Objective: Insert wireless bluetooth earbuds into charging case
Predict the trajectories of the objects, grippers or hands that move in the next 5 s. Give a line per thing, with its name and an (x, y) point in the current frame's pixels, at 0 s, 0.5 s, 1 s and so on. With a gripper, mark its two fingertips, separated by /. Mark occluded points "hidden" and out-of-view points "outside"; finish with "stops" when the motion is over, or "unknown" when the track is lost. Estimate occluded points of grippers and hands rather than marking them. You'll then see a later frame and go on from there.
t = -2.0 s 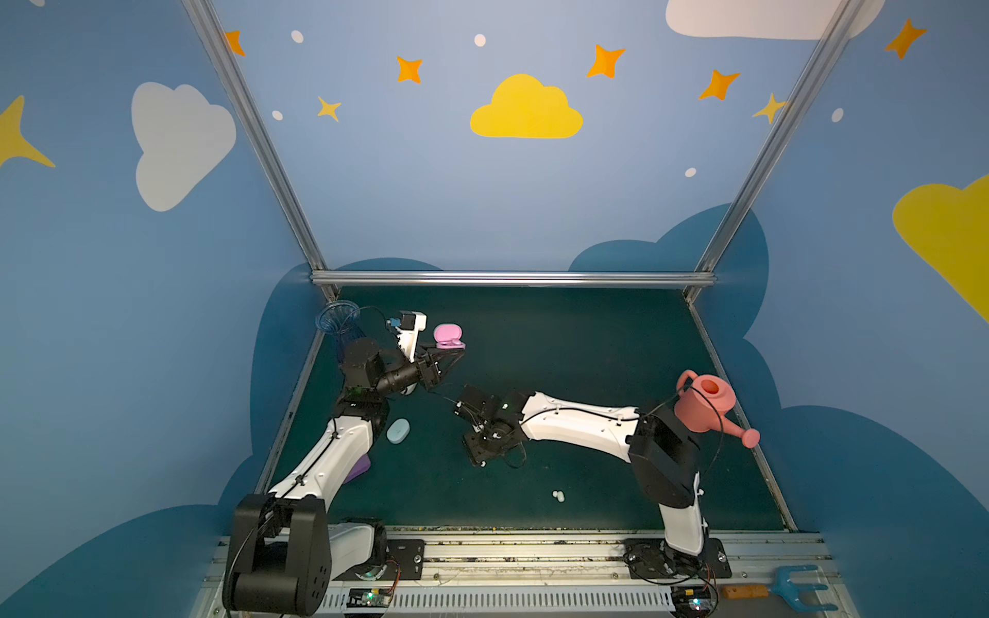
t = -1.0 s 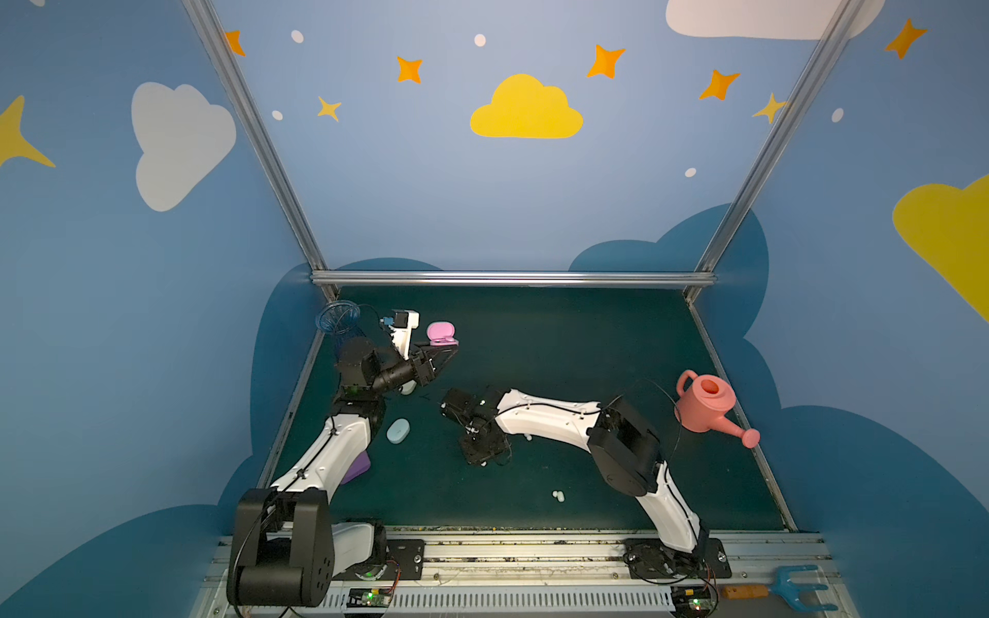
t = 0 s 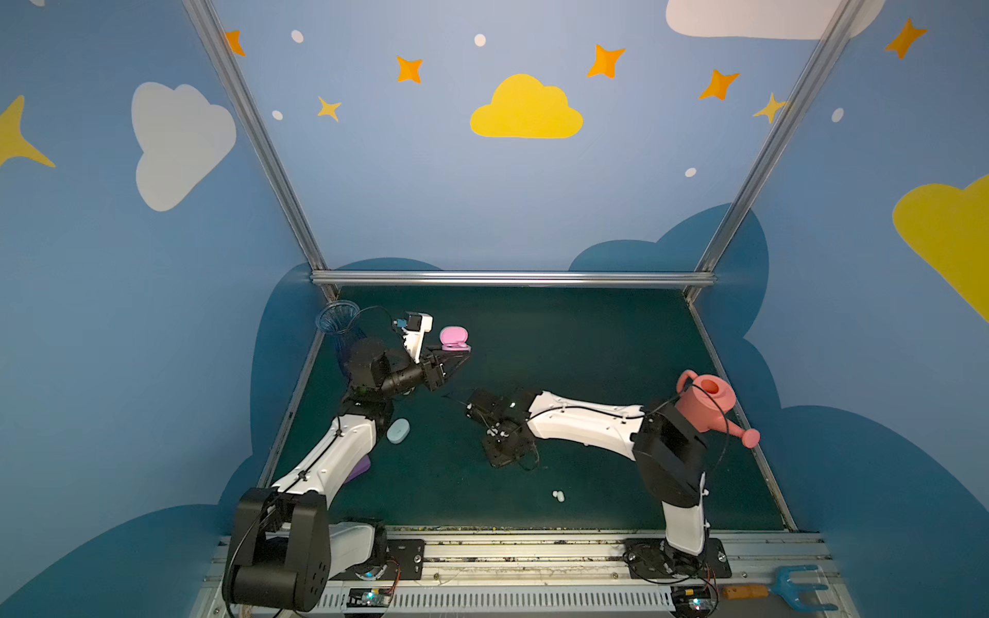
pink charging case: (454, 338) (482, 354) (516, 371) (541, 373) (546, 372) (546, 371) (547, 372) (547, 374) (547, 372) (547, 375) (546, 380)
left gripper: (468, 357)/(462, 349) (494, 374)/(488, 366) (525, 391)/(521, 383) (550, 395)/(546, 387) stops
right gripper: (494, 463)/(499, 465) (533, 437)/(538, 439) (561, 382)/(562, 386) (548, 370)/(550, 375) (539, 369)/(540, 374) (537, 369)/(538, 374) (537, 370)/(539, 375) (538, 371)/(539, 375) (556, 360)/(558, 365) (553, 348)/(554, 352) (559, 375)/(560, 380)

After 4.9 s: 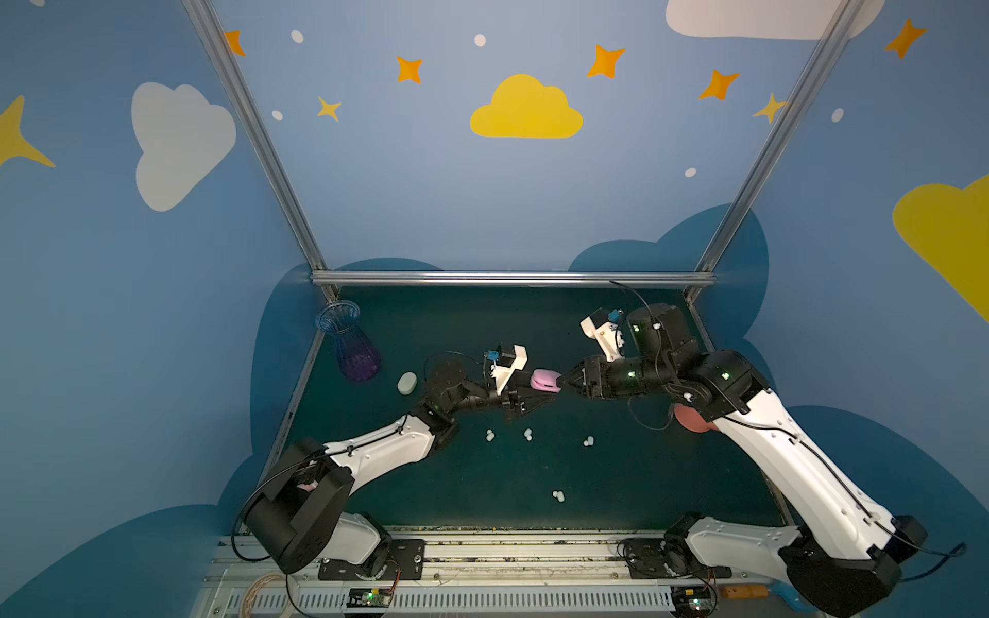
pink charging case: (546, 380) (547, 382) (548, 382) (552, 385) (559, 389) (567, 394) (585, 412) (610, 440) (630, 462) stops
left gripper: (555, 396)/(552, 388) (556, 397)/(553, 389) (558, 398)/(554, 389) (560, 402)/(554, 393) (561, 410)/(552, 403) (562, 418)/(549, 413) (545, 413)/(534, 409) (517, 398)/(509, 396) (492, 387)/(487, 385) (472, 399)/(466, 388) (446, 418)/(439, 388)
right gripper: (558, 379)/(559, 383) (562, 363)/(564, 368) (548, 376)/(554, 387) (549, 380)/(557, 391) (553, 384)/(562, 396) (558, 388)/(567, 400) (575, 405)/(586, 419) (602, 432)/(614, 447) (622, 452)/(638, 470) (619, 446)/(643, 467) (620, 437)/(642, 457)

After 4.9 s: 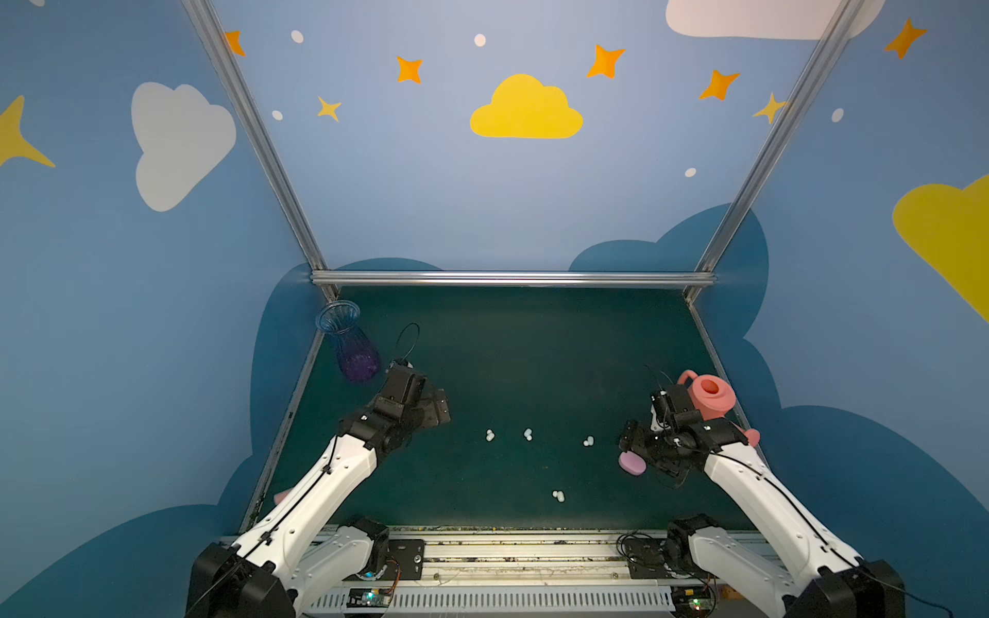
light blue charging case: hidden (399, 431) (399, 431) (403, 431) (408, 431) (411, 430) (412, 428) (416, 427) (417, 426) (421, 425) hidden
left gripper: (450, 420)/(443, 389) (430, 411)/(422, 385) (428, 414)/(422, 396) (431, 419)/(424, 401) (433, 423)/(427, 406) (404, 438)/(428, 422) (395, 437)/(429, 424) (399, 434)/(433, 422) (400, 433)/(433, 422) (405, 431)/(435, 422) (474, 426)/(488, 413)
right gripper: (621, 439)/(644, 459) (617, 431)/(634, 448) (621, 426)/(635, 443) (622, 427)/(636, 444) (623, 428)/(638, 445) (623, 428)/(638, 445) (623, 428)/(638, 445) (623, 428)/(638, 445) (623, 428)/(638, 445) (623, 428)/(638, 445) (609, 423)/(622, 439)

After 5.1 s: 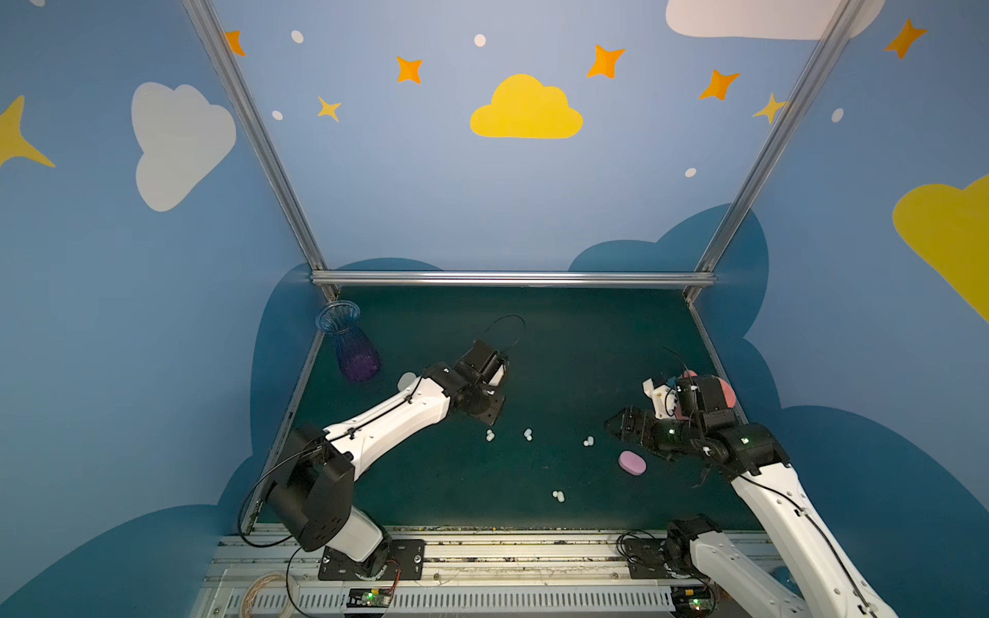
light blue charging case: hidden hidden (555, 440) (555, 440) (555, 440) (553, 440) (567, 430) (579, 402) (581, 374) (573, 362) (571, 359)
left gripper: (491, 425)/(501, 411) (517, 438)/(525, 420) (542, 451)/(550, 429) (552, 456)/(559, 433) (552, 456)/(559, 433) (550, 461)/(559, 432) (543, 452)/(537, 437) (545, 402)/(537, 392) (560, 375)/(549, 364) (573, 365)/(562, 355) (572, 359)/(562, 351)
right gripper: (606, 422)/(618, 437) (590, 425)/(599, 439) (574, 428)/(579, 441) (563, 431)/(568, 443) (556, 433)/(562, 444) (551, 434)/(558, 444) (566, 425)/(571, 434) (580, 399)/(586, 407) (583, 373)/(590, 379) (575, 362)/(584, 366) (572, 360)/(582, 362)

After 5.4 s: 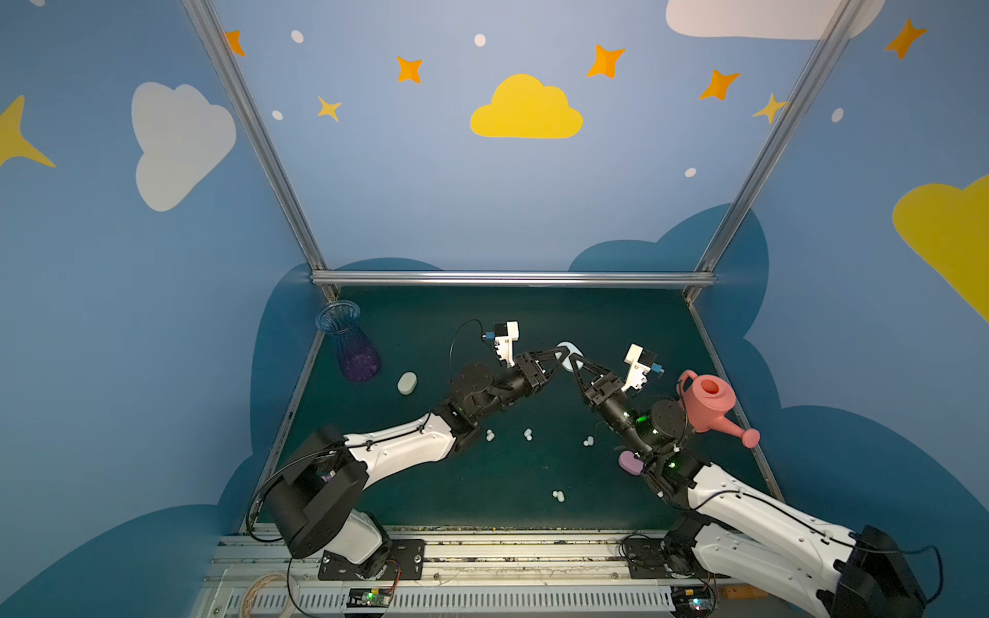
light blue charging case: (569, 357) (557, 364) (551, 375) (551, 384) (549, 383) (547, 382) (554, 390) (562, 401) (567, 411) (559, 416) (552, 422)
left gripper: (570, 354)/(561, 348) (560, 360)/(551, 362) (555, 370)/(547, 377) (557, 382)/(549, 385) (556, 382)/(548, 382) (555, 382)/(546, 379) (547, 397)/(537, 392) (538, 416)/(527, 410) (532, 433)/(522, 424) (540, 444)/(537, 425) (549, 454)/(552, 426)
right gripper: (570, 358)/(579, 358) (575, 363)/(585, 360) (570, 367)/(578, 375) (557, 368)/(561, 393) (554, 369)/(557, 392) (551, 369)/(552, 391) (553, 379)/(557, 399) (558, 391)/(565, 410) (560, 401)/(569, 420) (557, 408)/(564, 425) (553, 414)/(558, 430)

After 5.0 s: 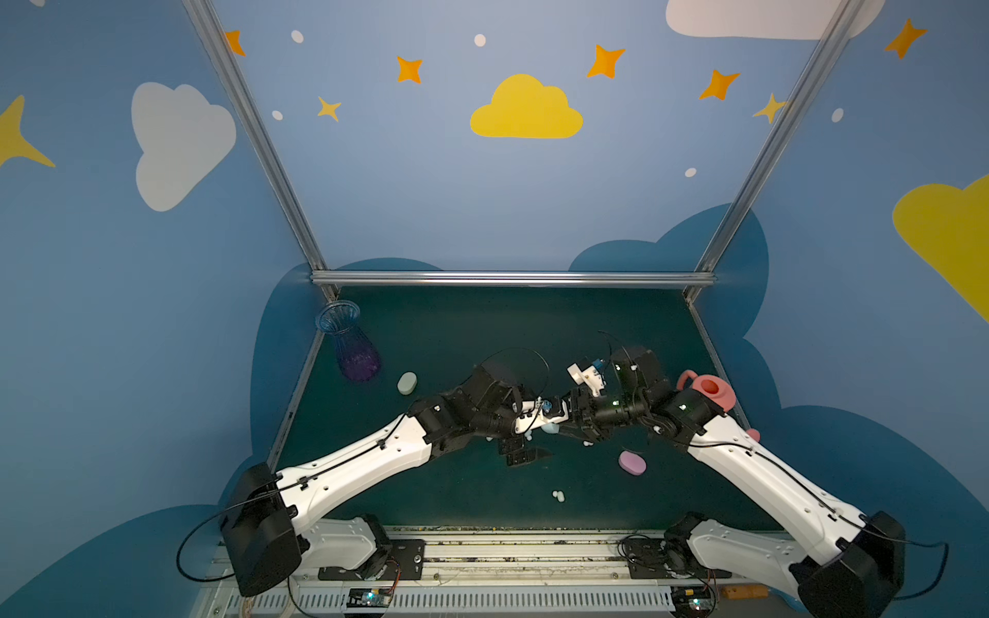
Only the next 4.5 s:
right gripper: (553, 414)/(558, 430) (552, 415)/(558, 430) (551, 416)/(558, 432) (550, 417)/(556, 434) (550, 416)/(556, 436) (558, 413)/(562, 436) (567, 417)/(575, 428) (561, 434)/(567, 441) (557, 438)/(563, 446) (564, 425)/(569, 433)

